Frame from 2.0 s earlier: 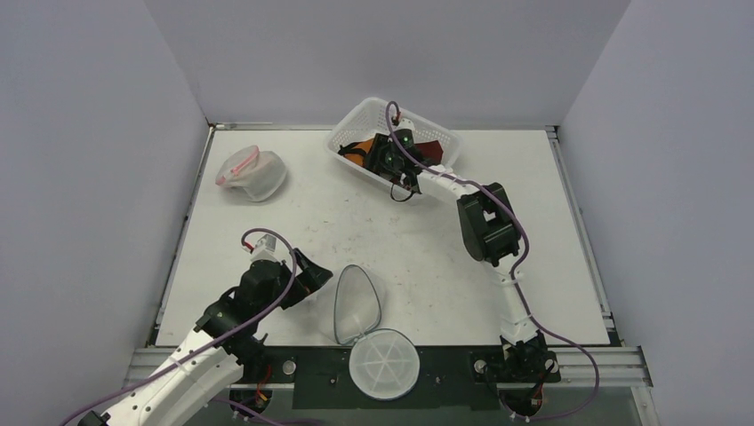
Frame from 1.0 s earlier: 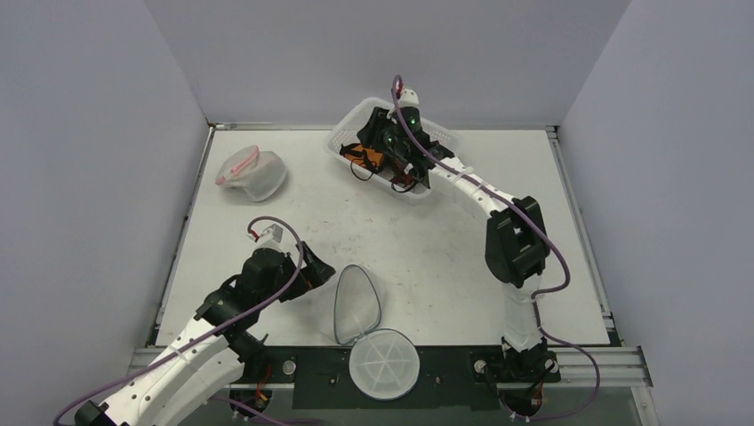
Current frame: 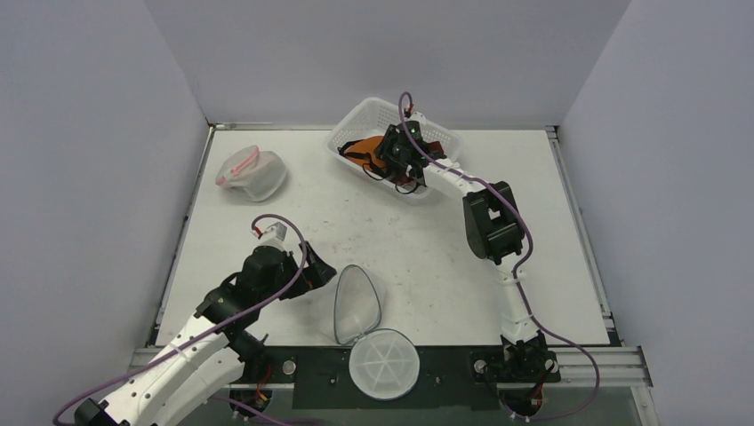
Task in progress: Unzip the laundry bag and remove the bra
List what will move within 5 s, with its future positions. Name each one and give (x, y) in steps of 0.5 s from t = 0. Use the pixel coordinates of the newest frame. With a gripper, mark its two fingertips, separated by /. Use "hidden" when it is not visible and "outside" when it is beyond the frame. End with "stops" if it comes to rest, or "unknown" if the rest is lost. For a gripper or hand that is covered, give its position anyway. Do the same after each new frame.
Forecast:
white mesh laundry bag with grey zipper: (368, 331) (368, 331) (368, 331) (366, 331) (365, 331) (359, 316) (352, 302) (346, 297) (339, 294) (331, 293) (317, 289)
robot's left gripper: (306, 281)/(334, 270) (302, 273)/(332, 265) (312, 255)/(344, 263) (329, 272)/(355, 283) (343, 271)/(345, 272) (326, 257)/(327, 256) (322, 259)/(323, 259) (310, 256)/(311, 255) (310, 263)/(311, 261) (309, 267)/(310, 265) (310, 271)/(311, 270)
robot's right gripper: (375, 151)/(384, 154) (370, 130)/(396, 137) (397, 158)/(424, 162) (401, 275)/(424, 275) (397, 317)/(423, 316) (395, 317)/(420, 321) (390, 315)/(408, 319) (384, 322)/(410, 328) (374, 320)/(394, 329) (373, 300)/(387, 316) (352, 284)/(362, 295)

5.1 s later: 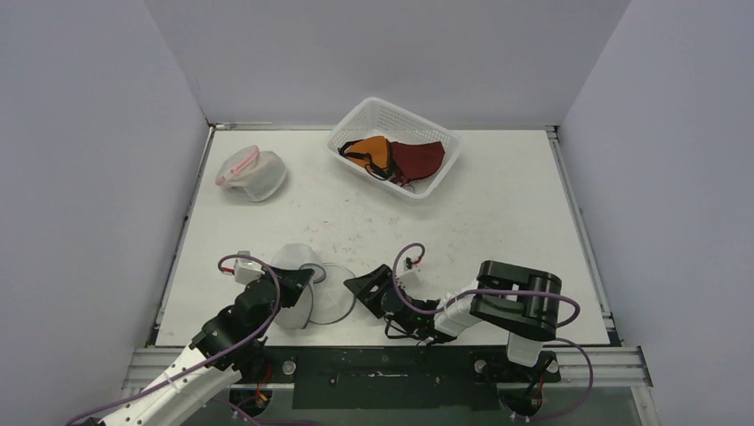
white mesh laundry bag with grey zipper: (313, 288) (318, 288) (321, 288) (345, 283) (378, 277) (392, 264) (395, 264) (393, 263) (386, 259) (376, 257) (397, 250)
robot's left gripper: (310, 271)/(311, 270) (312, 272)/(313, 271) (319, 274)/(319, 273) (318, 275)/(318, 274) (336, 274)/(337, 273) (356, 270)/(357, 269) (348, 267)/(362, 262) (354, 247)/(377, 246) (385, 262)/(408, 278) (386, 253)/(417, 268) (401, 252)/(413, 258)
robot's right gripper: (346, 283)/(358, 294) (356, 278)/(382, 287) (344, 282)/(360, 285) (384, 292)/(387, 293) (427, 244)/(430, 244) (441, 219)/(446, 219) (435, 235)/(439, 235) (429, 229)/(433, 229) (415, 236)/(419, 237) (403, 234)/(406, 235) (400, 237)/(404, 238)

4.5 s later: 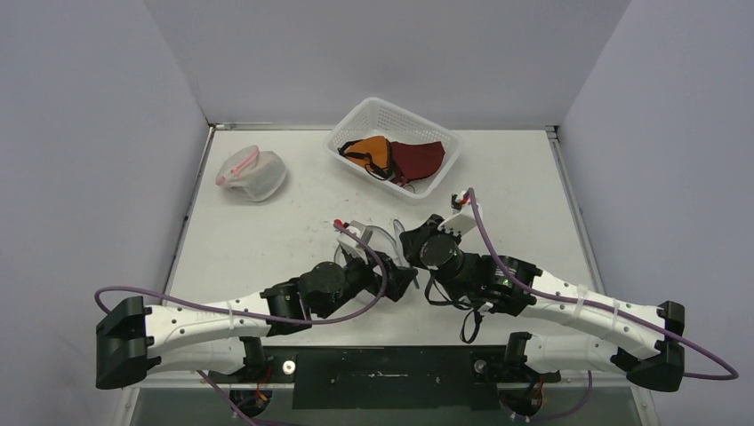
white mesh laundry bag with grey zipper: (375, 258) (395, 250) (416, 243) (421, 240) (425, 237) (426, 240) (424, 243) (424, 244) (418, 247) (405, 237) (365, 270)
robot's left gripper: (386, 253)/(417, 269) (400, 252)/(414, 258) (406, 254)/(408, 255) (405, 251)/(407, 251) (412, 229)/(413, 230) (406, 241)/(407, 242) (407, 240)/(408, 240) (402, 240)/(403, 240) (405, 242)/(406, 242) (356, 236)/(377, 234) (292, 244)/(318, 235)
robot's right gripper: (403, 234)/(406, 235) (400, 237)/(404, 238) (394, 234)/(414, 240) (434, 238)/(463, 245) (444, 260)/(468, 266) (443, 258)/(460, 265) (442, 249)/(457, 258) (430, 250)/(439, 258) (430, 261)/(432, 262) (426, 237)/(429, 237) (389, 260)/(391, 259)

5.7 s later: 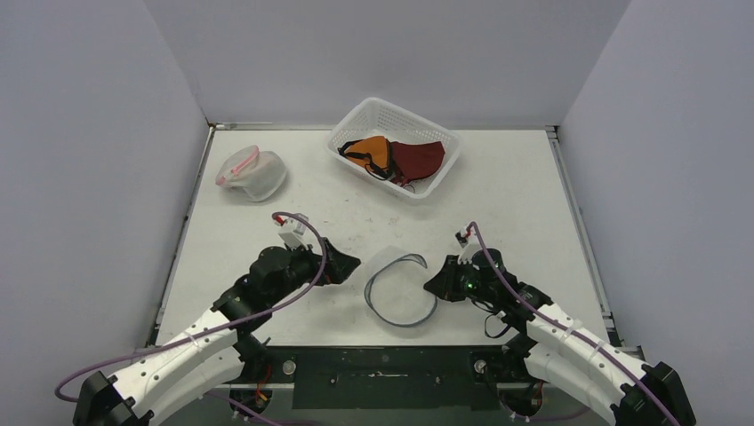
white mesh laundry bag with grey zipper: (399, 287) (402, 289) (403, 289) (408, 287) (419, 286) (425, 293) (420, 295) (413, 293) (410, 295) stops
robot's left gripper: (334, 260)/(359, 260) (355, 278)/(383, 290) (365, 288)/(381, 295) (385, 297)/(387, 297) (399, 301)/(400, 301) (405, 310)/(406, 309) (398, 301)/(399, 301) (379, 293)/(395, 292) (373, 275)/(393, 280) (374, 276)/(382, 279) (382, 275)/(384, 276)
robot's right gripper: (425, 286)/(429, 285) (427, 287)/(430, 287) (426, 288)/(429, 288) (423, 283)/(426, 283) (433, 275)/(436, 275) (443, 280)/(446, 280) (442, 287)/(445, 287) (437, 290)/(440, 291) (433, 287)/(436, 287) (432, 290)/(434, 291) (423, 287)/(426, 286)

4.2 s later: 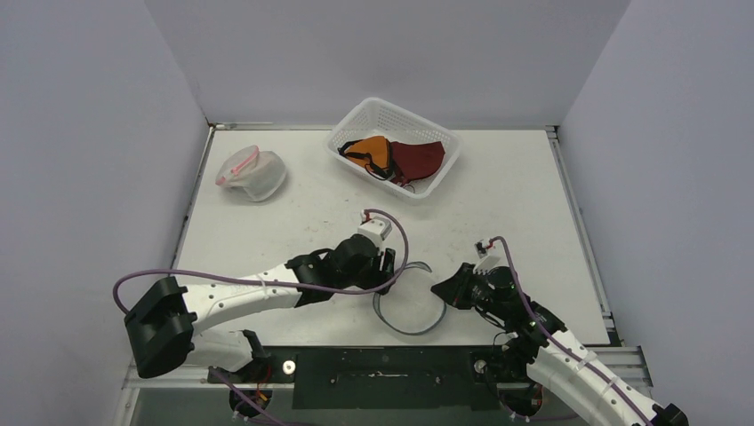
robot's left gripper: (375, 270)/(393, 278) (377, 277)/(379, 278) (378, 268)/(380, 268) (368, 267)/(370, 268) (375, 282)/(376, 282) (382, 284)/(383, 284) (379, 282)/(380, 282) (360, 276)/(375, 275) (384, 284)/(391, 286) (390, 287)/(393, 288) (385, 283)/(389, 283)
robot's right gripper: (432, 289)/(435, 289) (430, 291)/(433, 291) (420, 281)/(422, 280) (422, 279)/(424, 278) (424, 278)/(426, 277) (437, 273)/(438, 273) (436, 279)/(438, 279) (434, 289)/(436, 289) (435, 291)/(438, 292) (430, 295)/(436, 296) (427, 268)/(441, 270)

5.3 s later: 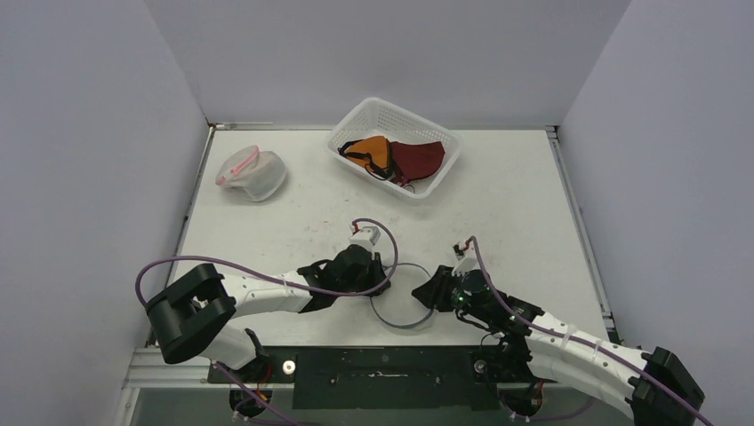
white mesh laundry bag with grey zipper: (403, 294) (410, 292) (412, 292) (412, 292) (412, 292) (413, 292) (429, 268) (478, 202) (494, 187) (483, 182) (482, 181)
robot's left gripper: (386, 282)/(390, 282) (392, 281)/(396, 281) (391, 285)/(394, 285) (390, 287)/(393, 287) (390, 289)/(394, 289) (391, 290)/(395, 290) (379, 273)/(391, 274) (335, 261)/(349, 259) (330, 270)/(346, 268) (325, 272)/(342, 268) (320, 273)/(340, 268)
robot's right gripper: (413, 291)/(420, 291) (426, 291)/(433, 294) (425, 288)/(432, 291) (430, 279)/(450, 288) (426, 288)/(446, 299) (425, 295)/(431, 299) (439, 279)/(442, 280) (489, 210)/(493, 213) (504, 196)/(506, 199) (491, 190)/(496, 200) (498, 186)/(513, 208)

